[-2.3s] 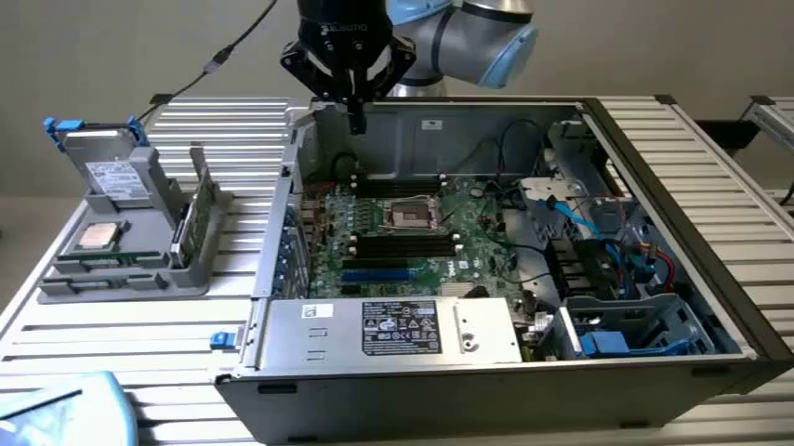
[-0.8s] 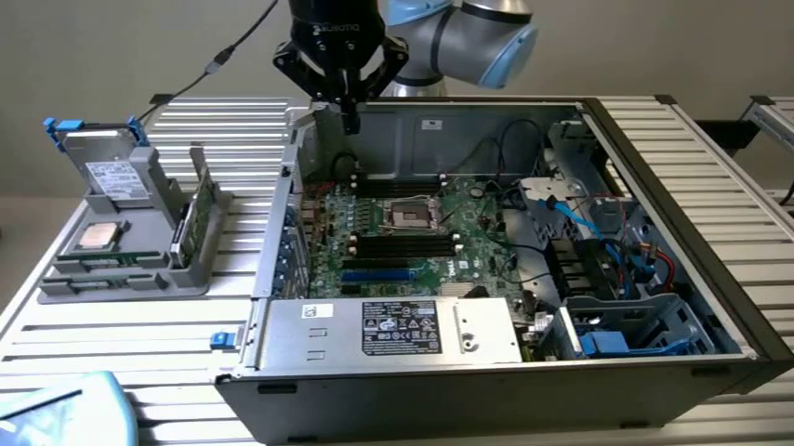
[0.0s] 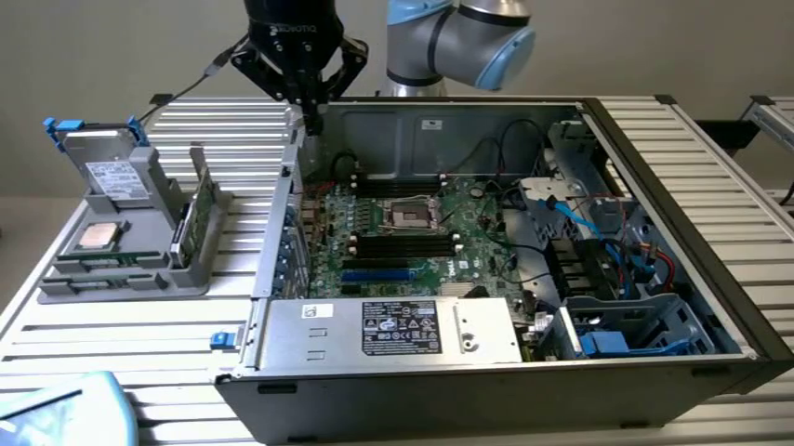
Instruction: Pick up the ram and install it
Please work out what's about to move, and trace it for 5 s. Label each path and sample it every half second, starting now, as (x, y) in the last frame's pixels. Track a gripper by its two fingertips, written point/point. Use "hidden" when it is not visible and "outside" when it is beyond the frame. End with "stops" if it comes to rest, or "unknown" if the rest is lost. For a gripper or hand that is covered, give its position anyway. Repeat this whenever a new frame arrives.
gripper: (313, 130)/(312, 130) (291, 133)/(291, 133) (272, 137)/(272, 137) (255, 141)/(255, 141) (242, 144)/(242, 144) (228, 146)/(228, 146) (215, 147)/(215, 147) (202, 149)/(202, 149) (190, 152)/(190, 152) (175, 155)/(174, 155) (160, 159)/(160, 159)

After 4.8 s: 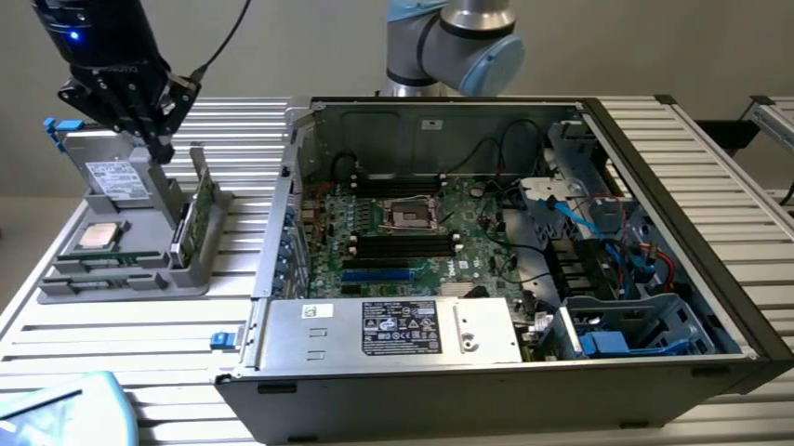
gripper: (166, 157)/(166, 157) (152, 161)/(152, 161) (141, 166)/(140, 166) (131, 170)/(131, 170) (126, 172)/(126, 172) (119, 174)/(119, 174) (110, 178)/(110, 178) (102, 183)/(102, 183) (95, 189)/(95, 189) (89, 194)/(88, 194) (83, 199)/(82, 199)

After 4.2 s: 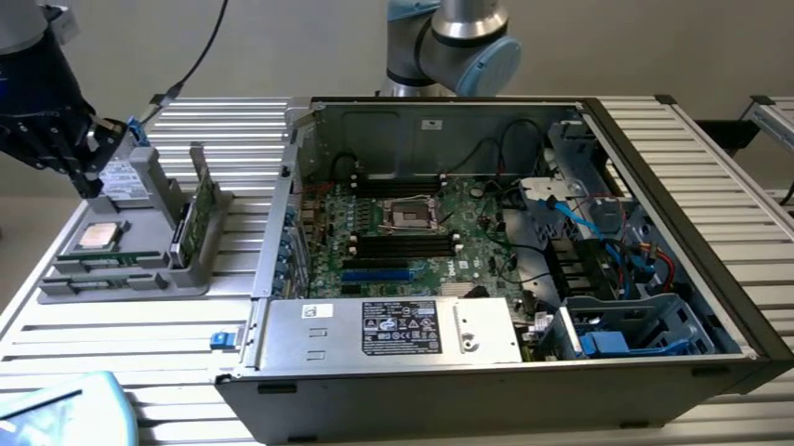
gripper: (92, 191)/(92, 191) (86, 196)/(86, 196) (80, 201)/(80, 201) (74, 208)/(74, 208) (70, 217)/(70, 217) (66, 225)/(65, 225) (67, 226)/(67, 226) stops

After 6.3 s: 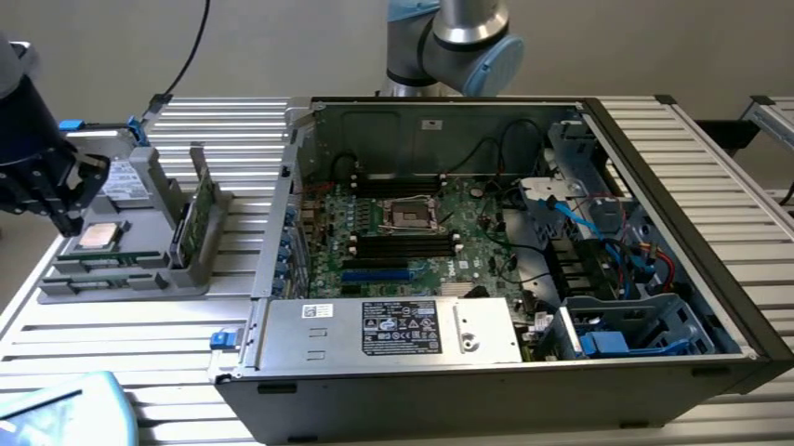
gripper: (74, 229)/(73, 229) (75, 229)/(75, 229) (75, 233)/(75, 233) (77, 238)/(77, 238) (81, 241)/(81, 241) (86, 243)/(86, 243) (91, 245)/(91, 245) (91, 247)/(91, 247) (92, 249)/(92, 249) (93, 252)/(93, 252) (97, 255)/(97, 255)

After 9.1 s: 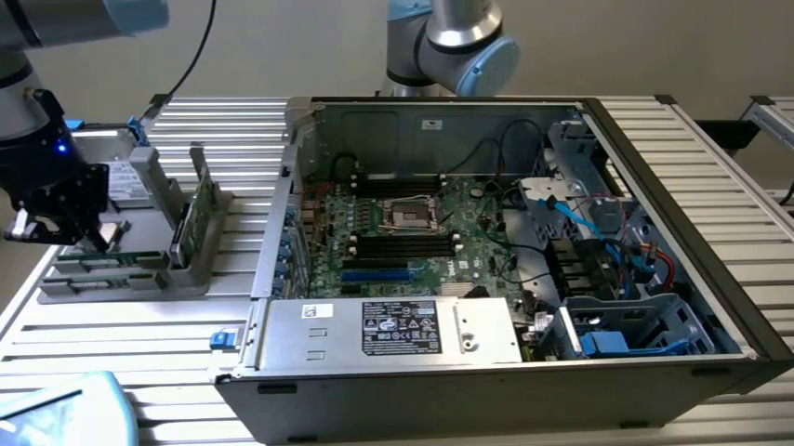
gripper: (96, 250)/(96, 251) (94, 251)/(94, 251) (91, 252)/(91, 252) (88, 252)/(88, 252) (88, 252)/(88, 252) (91, 248)/(85, 257) (93, 248)/(85, 261) (97, 252)/(89, 265) (101, 257)/(93, 270) (104, 261)/(97, 274) (106, 265)/(99, 278)

